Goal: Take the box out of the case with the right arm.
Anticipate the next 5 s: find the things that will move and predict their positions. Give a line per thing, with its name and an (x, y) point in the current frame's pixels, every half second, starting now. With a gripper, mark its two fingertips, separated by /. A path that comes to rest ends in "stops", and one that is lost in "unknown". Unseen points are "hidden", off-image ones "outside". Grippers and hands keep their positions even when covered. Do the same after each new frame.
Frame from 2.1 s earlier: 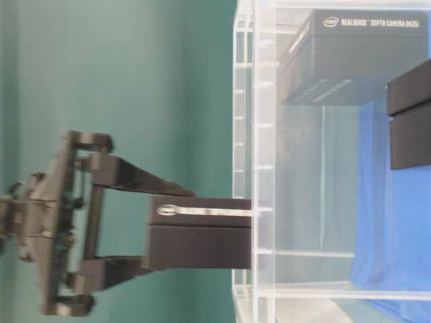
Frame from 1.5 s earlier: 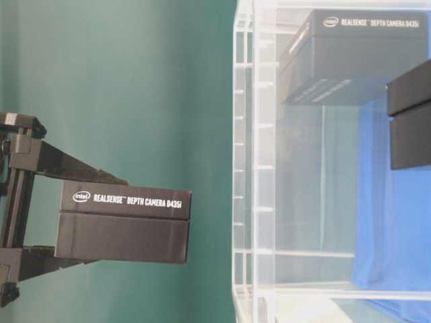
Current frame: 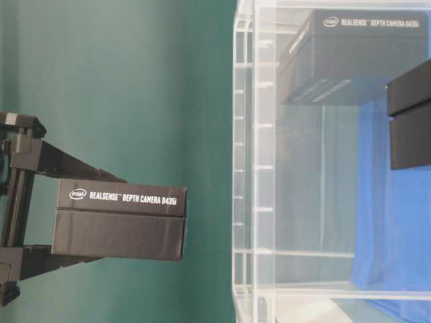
black RealSense camera box: (120, 219) (120, 219) (119, 221) (114, 229) (94, 252) (94, 277) (150, 289) (207, 301) (357, 297) (409, 293) (414, 293)
robot's right gripper: (107, 247)/(116, 183) (107, 246)/(116, 183) (107, 247)/(116, 183) (104, 251)/(113, 186) (78, 275)/(93, 194) (23, 318)/(54, 204) outside/(60, 207) outside/(146, 223) outside/(345, 238) outside outside

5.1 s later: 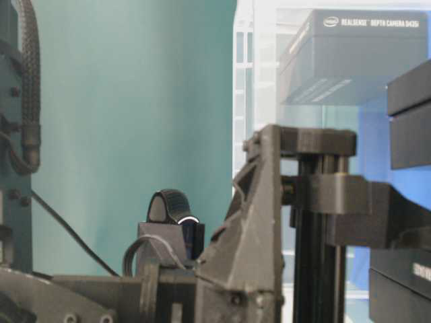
robot's right gripper: outside outside outside/(339, 203) outside/(309, 195) (218, 238)/(223, 98) (206, 62)/outside outside outside outside outside outside

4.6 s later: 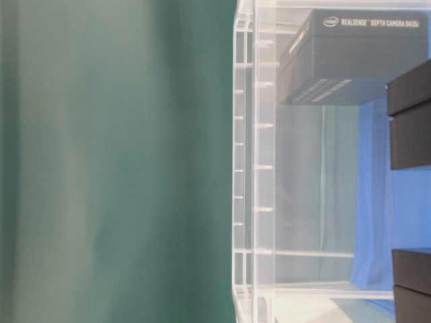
robot's right gripper: outside outside (204, 53)/outside (209, 95)/(217, 21) (213, 97)/(221, 22) (213, 97)/(221, 22) (213, 98)/(221, 22) (213, 98)/(222, 22) (214, 98)/(222, 22) (222, 99)/(229, 23) (263, 106)/(267, 29)

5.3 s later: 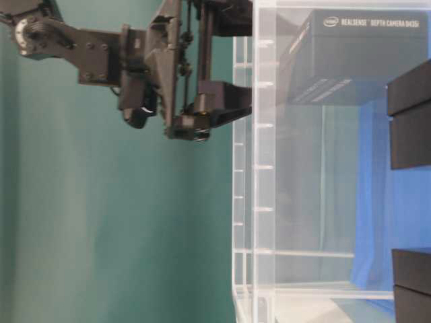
black RealSense camera box: (354, 57) (355, 61) (354, 59) (354, 56) (338, 56) (271, 50) (189, 40) (150, 40) (142, 40) stops
robot's right gripper: (289, 99)/(291, 23) (312, 105)/(314, 30) (314, 105)/(317, 30) (314, 96)/(316, 39) (309, 96)/(311, 39) (230, 86)/(229, 29) (150, 78)/(150, 20) (120, 74)/(120, 16) stops

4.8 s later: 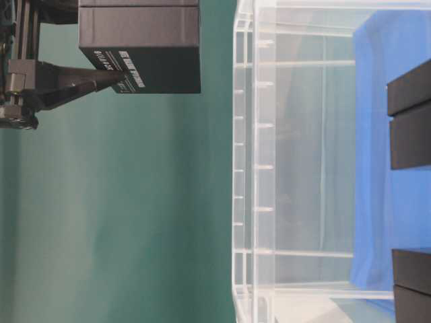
black RealSense camera box: (142, 40) (142, 40) (141, 37) (133, 22) (128, 10) (115, 5) (195, 3) (246, 2) hidden (411, 3) hidden
robot's right gripper: (120, 73)/(120, 15) (120, 73)/(120, 15) (120, 70)/(119, 12) (108, 52)/outside (82, 7)/outside outside outside outside outside outside outside

